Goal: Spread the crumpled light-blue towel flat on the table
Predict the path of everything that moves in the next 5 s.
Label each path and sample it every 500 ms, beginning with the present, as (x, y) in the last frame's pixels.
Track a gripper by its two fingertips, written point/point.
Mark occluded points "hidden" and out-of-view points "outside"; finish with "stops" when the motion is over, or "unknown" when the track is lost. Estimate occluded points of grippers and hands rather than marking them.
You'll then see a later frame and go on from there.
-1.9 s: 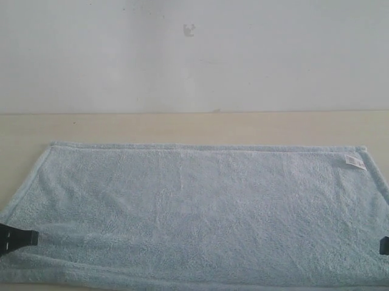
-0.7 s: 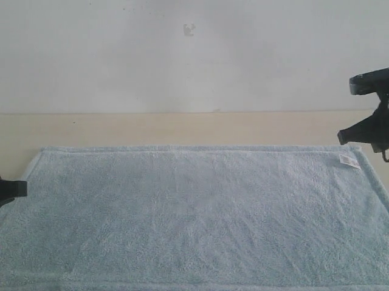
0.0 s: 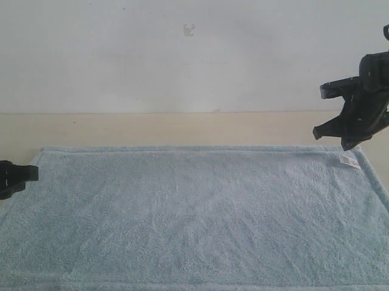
left gripper: (38, 169)/(37, 179) (39, 172)/(38, 182) (39, 172)/(38, 182) (39, 172)/(38, 182) (22, 143)/(23, 153) outside outside outside outside outside outside
right gripper: (315, 134)/(346, 149) (333, 138)/(363, 155) (328, 138)/(357, 154) (331, 142)/(361, 157) (342, 80)/(365, 99) outside outside outside outside outside outside

